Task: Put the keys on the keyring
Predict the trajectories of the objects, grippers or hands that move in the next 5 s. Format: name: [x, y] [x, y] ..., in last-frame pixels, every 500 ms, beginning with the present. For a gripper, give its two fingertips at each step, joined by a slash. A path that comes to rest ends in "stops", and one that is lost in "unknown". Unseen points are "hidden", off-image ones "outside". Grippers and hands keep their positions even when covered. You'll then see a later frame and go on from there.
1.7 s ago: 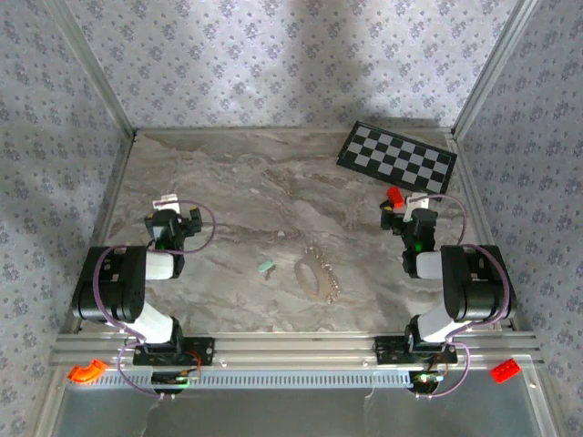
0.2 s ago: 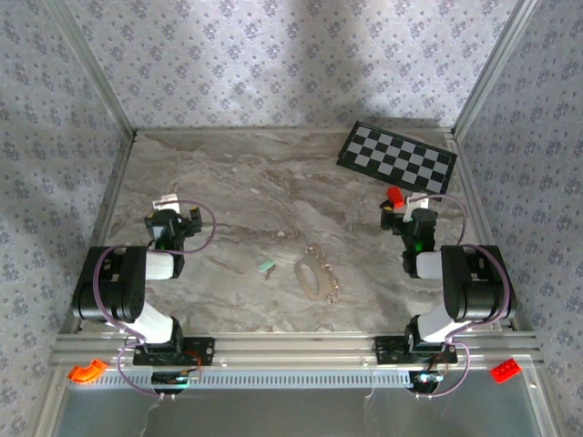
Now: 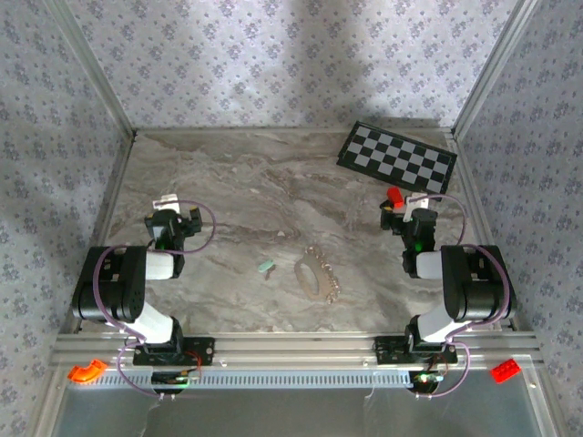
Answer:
robot's left gripper: [158, 216]/[189, 209] [158, 216]/[189, 209] [156, 212]/[188, 205] [155, 201]/[188, 192] [198, 220]/[228, 214] [259, 238]/[280, 244] [284, 241]/[299, 245] [301, 241]/[312, 244] [303, 249]/[311, 251] stops
robot's right gripper: [390, 209]/[421, 211] [390, 209]/[421, 211] [388, 204]/[419, 205] [390, 188]/[426, 193] [366, 204]/[401, 205] [347, 234]/[378, 234] [348, 250]/[378, 252] stops

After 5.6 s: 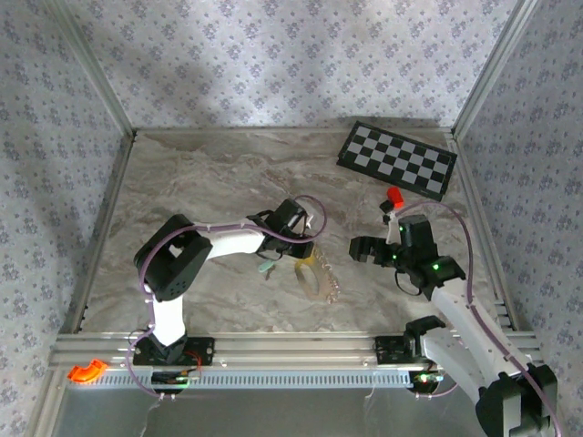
metal keyring plate with small rings: [317, 275] [316, 271] [312, 266] [305, 263] [304, 269] [307, 286] [301, 288] [303, 278] [305, 278] [308, 285] [302, 290]
robot's left gripper: [308, 249]/[310, 250] [306, 250]/[307, 250] [310, 242]/[310, 242] [301, 249]/[301, 250] [298, 262]/[298, 262] [297, 269]/[297, 270] [300, 269]/[300, 270] [300, 269]/[300, 270] [301, 269]/[300, 269] [302, 260]/[302, 277] [292, 259]/[294, 275]
robot's right gripper: [353, 245]/[380, 248] [355, 245]/[383, 249] [348, 241]/[371, 236] [345, 259]/[351, 239] [318, 287]/[326, 247] [310, 284]/[316, 259] [308, 278]/[311, 263] [305, 274]/[307, 265] [304, 271]/[305, 268] [308, 269]/[308, 269] [309, 273]/[309, 273]

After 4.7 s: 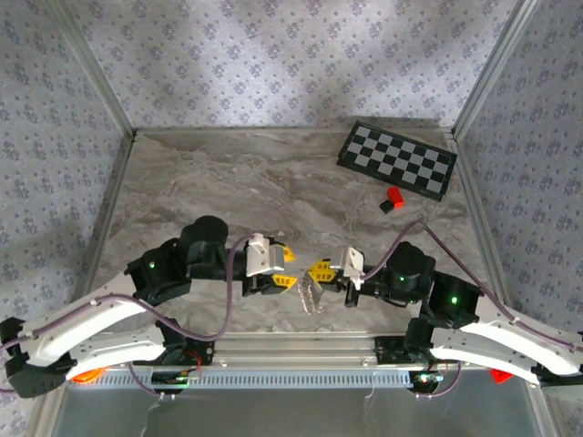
metal keyring plate with small rings: [311, 289] [296, 290] [301, 289] [306, 288] [310, 287] [304, 286] [299, 285] [300, 286] [301, 287] [302, 288] [304, 280]
robot's left gripper: [294, 259]/[296, 278] [295, 258]/[296, 273] [299, 263]/[300, 272] [302, 266]/[302, 268] [304, 269]/[304, 269] [299, 272]/[299, 272] [296, 278]/[296, 278] [296, 279]/[296, 279] [295, 272]/[296, 279] [298, 264]/[299, 274] [301, 262]/[302, 271]
robot's right gripper: [310, 272]/[310, 272] [308, 272]/[308, 271] [309, 267]/[309, 267] [308, 267]/[308, 267] [311, 272]/[312, 266] [315, 282]/[319, 267] [309, 285]/[313, 271] [301, 281]/[304, 272] [304, 275]/[304, 275] [303, 271]/[303, 271] [305, 266]/[305, 266]

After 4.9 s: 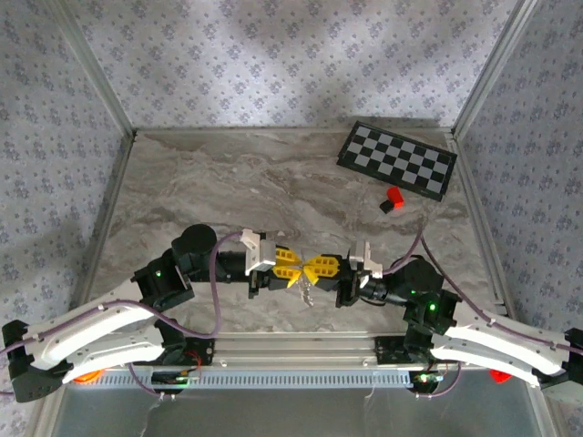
robot's left gripper: [301, 262]/[302, 271] [302, 261]/[303, 268] [303, 266]/[303, 267] [297, 265]/[297, 265] [295, 271]/[295, 272] [295, 273]/[295, 273] [295, 274]/[295, 274] [295, 274]/[295, 274] [292, 264]/[293, 277] [298, 256]/[300, 266] [300, 254]/[301, 262]
robot's right gripper: [305, 266]/[305, 266] [306, 268]/[306, 268] [307, 269]/[307, 268] [313, 275]/[318, 261] [307, 280]/[310, 269] [303, 280]/[305, 270] [301, 278]/[302, 272] [300, 276]/[301, 275] [303, 268]/[303, 268] [305, 264]/[306, 264] [307, 264]/[307, 264]

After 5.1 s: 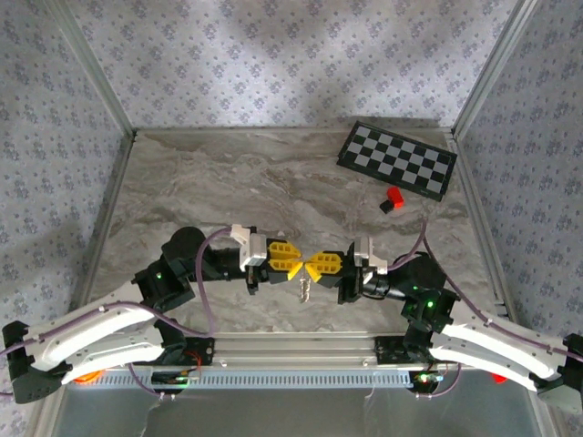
robot's left gripper: [301, 254]/[302, 262] [302, 257]/[303, 261] [302, 262]/[302, 263] [298, 263]/[298, 263] [297, 269]/[297, 269] [296, 269]/[296, 270] [289, 260]/[290, 270] [290, 260]/[292, 271] [295, 262]/[296, 270] stops
robot's right gripper: [306, 264]/[307, 264] [306, 262]/[306, 262] [307, 269]/[309, 257] [311, 273]/[314, 260] [303, 275]/[305, 265] [302, 271]/[302, 271] stops

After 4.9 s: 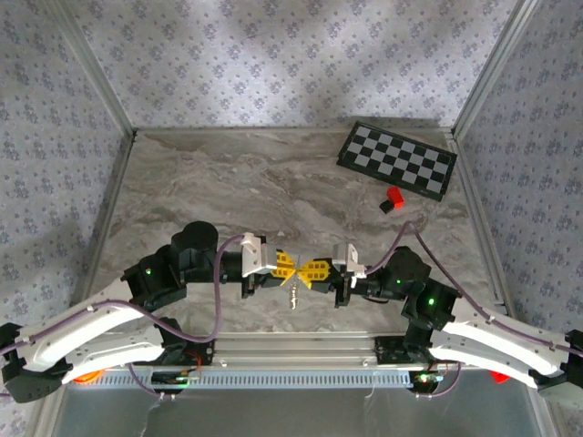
metal keyring plate with small rings: [295, 283] [296, 282] [295, 283] [295, 283] [291, 274] [278, 270] [262, 267] [248, 266] stops
robot's left gripper: [294, 264]/[294, 269] [293, 264]/[294, 269] [294, 268]/[294, 270] [293, 268]/[293, 268] [286, 259]/[286, 259] [268, 253]/[268, 253] [252, 249]/[253, 249] [239, 250]/[239, 250] [235, 250]/[235, 250] stops
robot's right gripper: [299, 273]/[299, 272] [299, 272]/[299, 272] [299, 272]/[300, 271] [300, 278]/[303, 262] [308, 267]/[325, 229] [322, 239]/[350, 220] [306, 244]/[335, 235] [275, 257]/[299, 249] [267, 260]/[284, 254] [266, 261]/[276, 257] [268, 261]/[275, 258]

